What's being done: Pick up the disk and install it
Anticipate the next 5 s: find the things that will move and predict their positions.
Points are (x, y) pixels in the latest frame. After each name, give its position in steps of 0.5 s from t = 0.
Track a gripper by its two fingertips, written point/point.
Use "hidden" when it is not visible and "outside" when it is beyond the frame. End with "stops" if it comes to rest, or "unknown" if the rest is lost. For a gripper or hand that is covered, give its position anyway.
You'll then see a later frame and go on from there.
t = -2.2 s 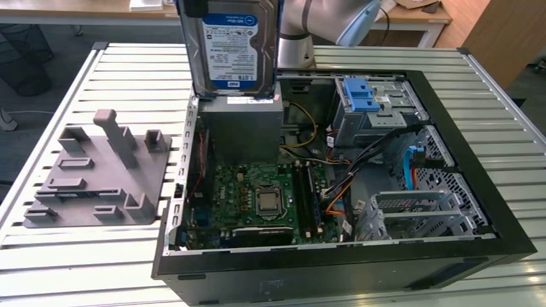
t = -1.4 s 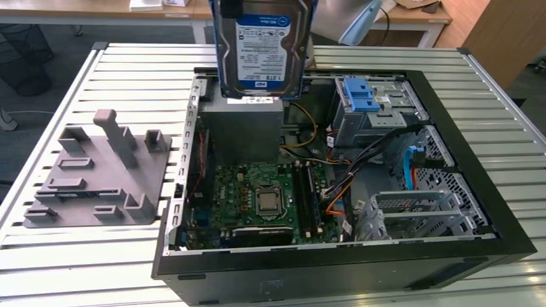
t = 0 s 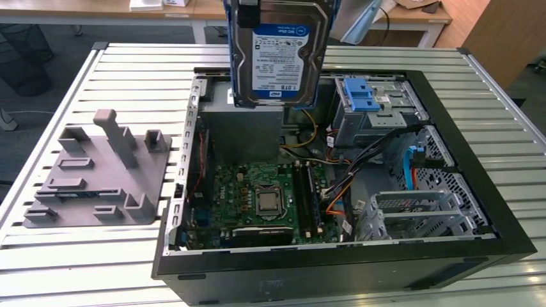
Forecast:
hard disk in blue caddy: (279, 49) (291, 49) (296, 49) (299, 49) (304, 49) (310, 49) (316, 49) (322, 51) (324, 55) stops
black robot gripper: (248, 26)/(250, 15) (260, 26)/(262, 16) (267, 26)/(267, 16) (269, 26)/(270, 16) (275, 27)/(276, 16) (282, 27)/(282, 17) (289, 27)/(289, 17) (295, 29)/(295, 19) (298, 32)/(298, 22) stops

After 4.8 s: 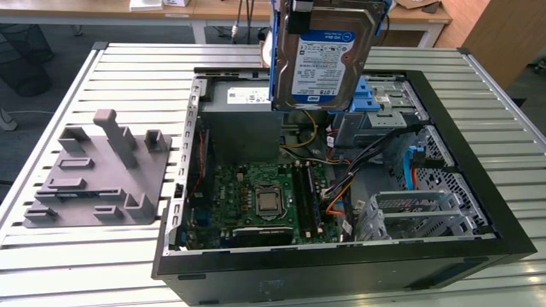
hard disk in blue caddy: (324, 55) (325, 56) (326, 56) (326, 57) (327, 61) (329, 67) (330, 73) (332, 80) stops
black robot gripper: (298, 32)/(298, 22) (298, 34)/(298, 23) (299, 35)/(299, 25) (299, 36)/(299, 26) (300, 39)/(300, 29) (301, 46)/(301, 35) (302, 53)/(302, 42) (303, 59)/(303, 48) stops

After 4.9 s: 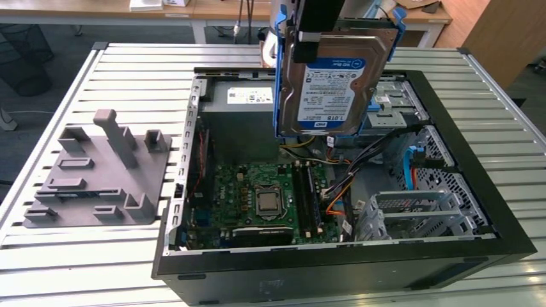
hard disk in blue caddy: (332, 81) (338, 88) (344, 94) (351, 101) (357, 108) (362, 113) (368, 118) (373, 122) (378, 127) (384, 137) (386, 142)
black robot gripper: (304, 61)/(303, 49) (310, 68)/(309, 57) (317, 76)/(315, 65) (323, 84)/(322, 73) (330, 92)/(328, 80) (335, 99)/(333, 87) (340, 105)/(338, 92) (345, 111)/(342, 98) (350, 117)/(347, 104) (357, 128)/(354, 115) (360, 135)/(357, 122)

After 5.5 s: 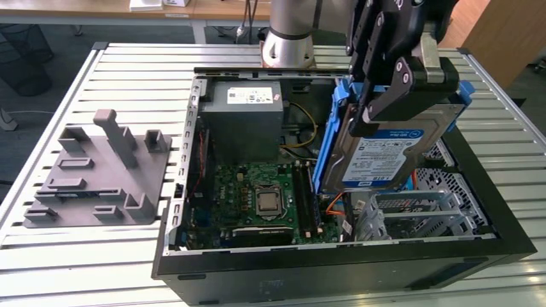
hard disk in blue caddy: (387, 142) (387, 142) (391, 143) (401, 146) (411, 149) (425, 151) (436, 152) (437, 153) (439, 155) (441, 156) (443, 158)
black robot gripper: (362, 136)/(359, 123) (362, 136)/(359, 123) (366, 137)/(363, 124) (378, 140)/(374, 127) (389, 143)/(385, 130) (405, 146)/(401, 134) (418, 148)/(413, 135) (419, 150)/(414, 137) (422, 152)/(417, 139) (428, 154)/(423, 141) (435, 156)/(429, 143)

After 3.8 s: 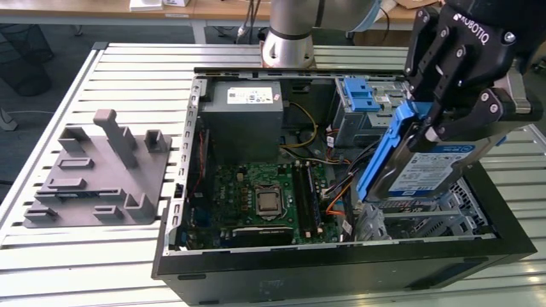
hard disk in blue caddy: (438, 154) (440, 156) (442, 157) (444, 159) stops
black robot gripper: (420, 151)/(415, 138) (426, 153)/(421, 140) (432, 155)/(427, 142) (438, 157)/(433, 145) (444, 159)/(438, 147) (444, 161)/(438, 149) (443, 163)/(437, 151) (443, 163)/(437, 151) (446, 162)/(440, 149) stops

